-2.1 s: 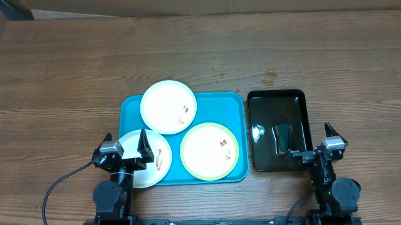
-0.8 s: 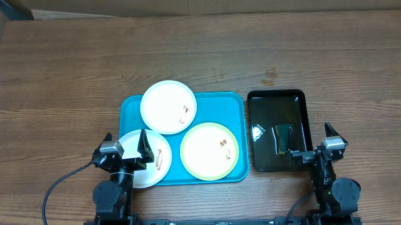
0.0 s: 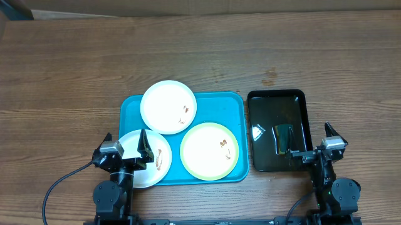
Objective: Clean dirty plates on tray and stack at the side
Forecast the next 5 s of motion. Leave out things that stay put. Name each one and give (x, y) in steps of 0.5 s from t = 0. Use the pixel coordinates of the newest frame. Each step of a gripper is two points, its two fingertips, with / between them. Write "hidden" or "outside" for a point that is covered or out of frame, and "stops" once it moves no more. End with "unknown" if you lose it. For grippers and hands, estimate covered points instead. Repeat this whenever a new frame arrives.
robot's left gripper: (111, 134)/(142, 130) (111, 134)/(142, 130) (120, 132)/(152, 133) (112, 139)/(151, 146) (119, 120)/(155, 116) (146, 151)/(176, 147) (155, 132)/(184, 131) (168, 143)/(187, 142) (176, 146)/(187, 146) stops
robot's right gripper: (291, 129)/(325, 124) (291, 129)/(325, 124) (291, 129)/(325, 124) (291, 129)/(325, 124) (291, 129)/(325, 124) (291, 128)/(325, 124) (299, 117)/(333, 116) (295, 111)/(320, 118) (280, 128)/(309, 137) (275, 144)/(302, 154) (274, 145)/(298, 154)

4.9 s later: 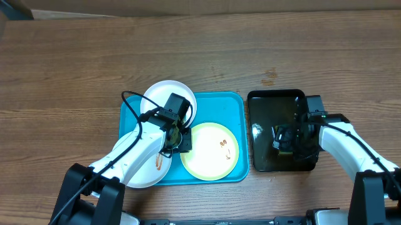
green and yellow sponge: (285, 139) (284, 140) (285, 143) (285, 143) (287, 143) (286, 142) (284, 143) (283, 143) (281, 144) (263, 138) (219, 139)
robot's right gripper: (274, 144)/(299, 154) (275, 143)/(295, 150) (272, 142)/(293, 149) (279, 129)/(287, 132) (278, 135)/(291, 139) (275, 142)/(296, 150) (286, 148)/(286, 149) (287, 143)/(288, 143) (283, 148)/(283, 148) (264, 141)/(264, 141) (226, 142)/(226, 142)

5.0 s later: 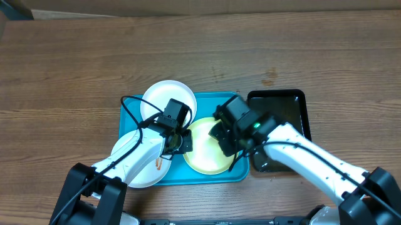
green and yellow sponge: (219, 139) (222, 140) (222, 141) (222, 139) (221, 137) (215, 138) (214, 139) (215, 138) (216, 138) (223, 131) (224, 139)
robot's right gripper: (226, 142)/(226, 142) (228, 138)/(228, 137) (221, 143)/(236, 134) (230, 138)/(230, 138) (227, 139)/(227, 139) (219, 142)/(219, 142) (221, 139)/(221, 139) (226, 148)/(226, 148) (217, 143)/(217, 143) (225, 134)/(225, 134) (227, 142)/(227, 142)

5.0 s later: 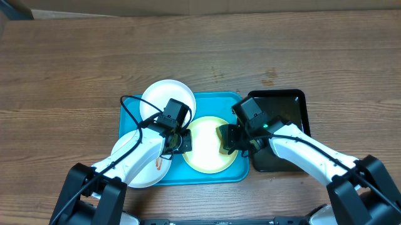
yellow plate: (211, 145) (211, 145) (211, 145) (211, 145) (212, 142) (212, 134) (217, 120) (228, 107) (247, 95) (263, 86) (279, 87)
green and yellow sponge: (224, 139) (219, 137) (224, 126) (230, 116) (280, 129) (282, 145) stops
robot's left gripper: (182, 146)/(182, 146) (182, 146)/(182, 146) (182, 146)/(182, 146) (182, 146)/(182, 146) (184, 142)/(184, 142) (183, 133)/(183, 133) (187, 120)/(187, 120) (197, 109)/(197, 109) (219, 91)/(219, 91) (233, 82)/(233, 82) (251, 76)/(251, 76)
robot's right gripper: (227, 142)/(227, 142) (221, 140)/(221, 140) (212, 150)/(212, 150) (237, 117)/(237, 117) (283, 132)/(283, 132) (272, 140)/(296, 150) (274, 148)/(294, 156) (274, 104)/(301, 117) (327, 91)/(352, 112) stops

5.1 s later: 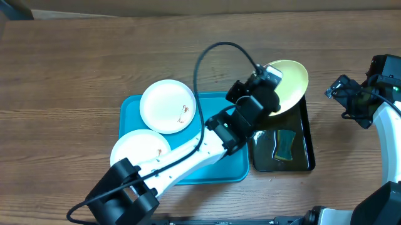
yellow plate: (281, 88) (281, 69) (286, 84) (234, 75) (183, 67) (129, 72) (71, 100) (80, 108) stops
robot's left gripper: (252, 75)/(252, 75) (259, 63)/(259, 63) (275, 72)/(275, 72) (255, 79)/(255, 79) (197, 57)/(197, 57) (78, 99)/(78, 99) (56, 122)/(56, 122) (63, 129)/(63, 129) (61, 132)/(65, 124) (78, 112)/(87, 97) (135, 106)/(153, 102)

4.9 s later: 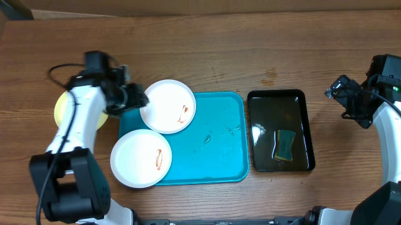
white plate: (168, 107) (168, 107) (168, 107) (168, 107) (182, 110) (194, 114) (203, 118) (209, 120) stops
robot's left gripper: (131, 106)/(148, 100) (135, 99)/(153, 99) (133, 103)/(150, 104) (138, 106)/(150, 107) (155, 110)/(157, 110) (176, 126)/(179, 126) (173, 120)/(184, 120) (174, 119)/(183, 119) (179, 120)/(184, 120) stops
robot's right gripper: (330, 92)/(355, 113) (330, 92)/(355, 113) (330, 92)/(355, 113) (330, 92)/(355, 113) (330, 92)/(355, 113) (330, 92)/(355, 113) (330, 92)/(355, 113) (330, 92)/(355, 113) (330, 90)/(354, 111) (304, 98)/(321, 116) (275, 134)/(300, 146)

